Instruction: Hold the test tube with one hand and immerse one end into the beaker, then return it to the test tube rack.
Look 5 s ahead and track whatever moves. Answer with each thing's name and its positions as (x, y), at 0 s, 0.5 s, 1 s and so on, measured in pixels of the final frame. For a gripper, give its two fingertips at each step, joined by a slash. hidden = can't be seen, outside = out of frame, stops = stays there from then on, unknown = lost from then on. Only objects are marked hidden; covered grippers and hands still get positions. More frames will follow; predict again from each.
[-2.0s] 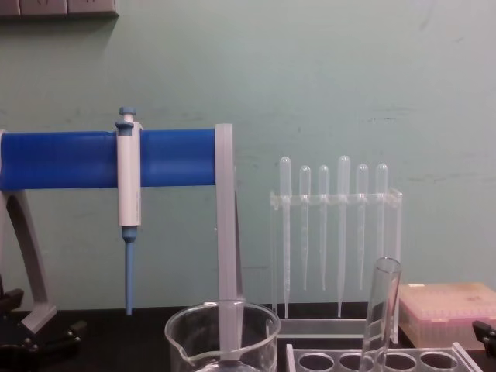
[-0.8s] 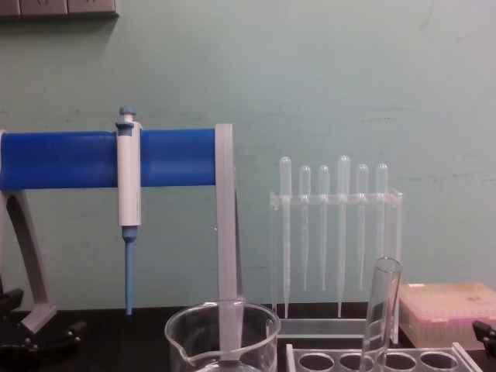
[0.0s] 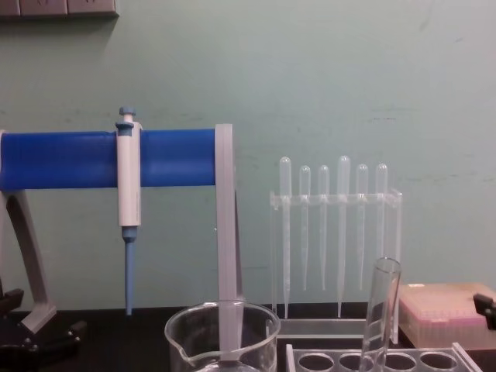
glass test tube: (374, 354) (374, 354) (374, 354) (374, 354) (374, 354) (374, 354) (374, 354) (374, 354) (378, 347) (381, 322) (378, 268)
robot's right gripper: (480, 303)/outside (485, 276)/outside (476, 268)/outside (460, 338)/(481, 282) (405, 351)/(417, 287) (363, 343)/(379, 290) (349, 339)/(369, 290) (352, 328)/(365, 296) (360, 317)/(365, 305) (363, 289)/(367, 278) (358, 218)/(362, 211)

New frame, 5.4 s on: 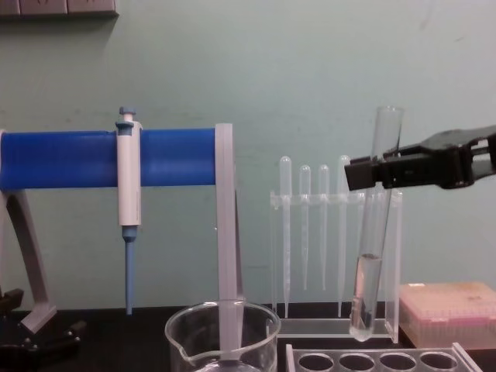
glass test tube: (375, 224) (380, 210) stops
robot's right gripper: (354, 181)/(358, 175) (359, 163)/(362, 157) stops

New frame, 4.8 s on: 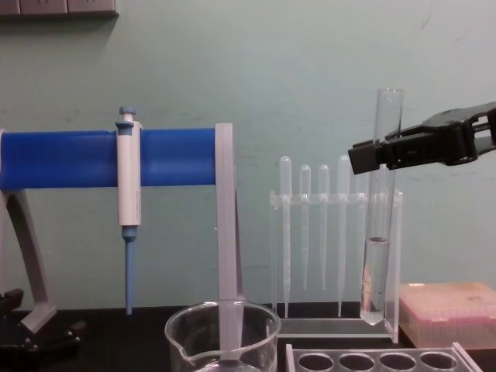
glass test tube: (381, 207) (381, 207) (381, 207) (381, 207) (381, 207) (372, 202) (323, 179) (252, 185) (226, 241) (226, 293) (227, 320)
robot's right gripper: (358, 164)/(361, 159) (358, 164)/(361, 159) (358, 164)/(361, 159) (358, 164)/(361, 159) (358, 164)/(361, 159) (358, 164)/(361, 159) (300, 131)/(304, 127) (224, 135)/(230, 131) (198, 200)/(205, 194) (201, 265)/(208, 256) (204, 290)/(211, 280)

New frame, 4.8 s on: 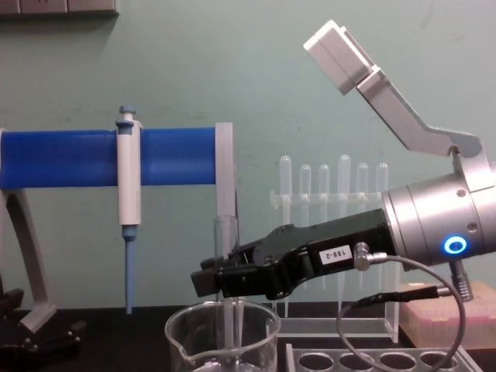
glass test tube: (227, 315) (228, 326) (229, 331) stops
robot's right gripper: (202, 285)/(209, 275) (204, 298)/(211, 287) (204, 303)/(211, 293) stops

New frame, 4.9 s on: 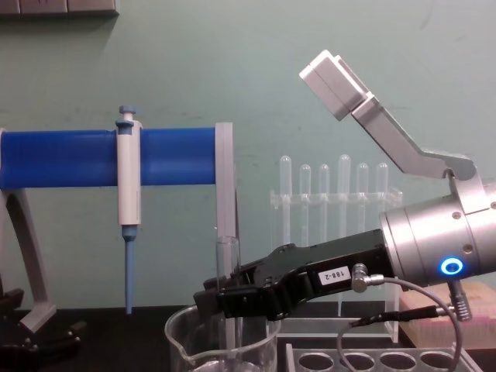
glass test tube: (229, 332) (229, 332) (229, 332) (229, 332) (229, 332) (229, 332) (229, 332) (229, 332) (231, 319) (238, 253) (277, 163)
robot's right gripper: (204, 304)/(211, 293) (204, 304)/(211, 293) (204, 304)/(211, 293) (204, 304)/(211, 293) (204, 304)/(211, 293) (204, 304)/(211, 293) (204, 304)/(211, 293) (204, 304)/(211, 293) (205, 300)/(212, 289) (210, 217)/(218, 209) (248, 113)/(255, 107)

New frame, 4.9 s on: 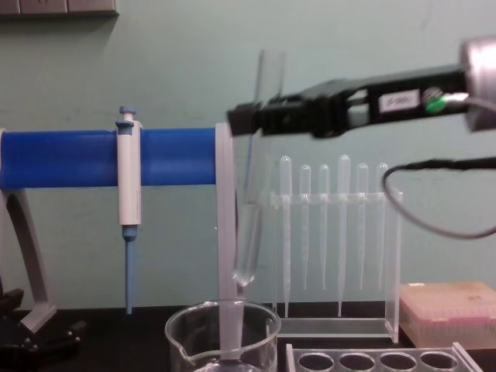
glass test tube: (258, 168) (353, 143) (403, 215) (391, 250) (387, 270) (383, 289) (379, 308) (379, 324) (377, 331) (378, 336) (380, 345)
robot's right gripper: (238, 124)/(245, 119) (342, 102)/(347, 96) (384, 169)/(387, 162) (369, 208)/(373, 199) (362, 231)/(367, 221) (357, 248)/(361, 237) (356, 271)/(361, 260) (356, 287)/(361, 276) (353, 297)/(358, 285) (348, 301)/(358, 279) (348, 292)/(369, 249)

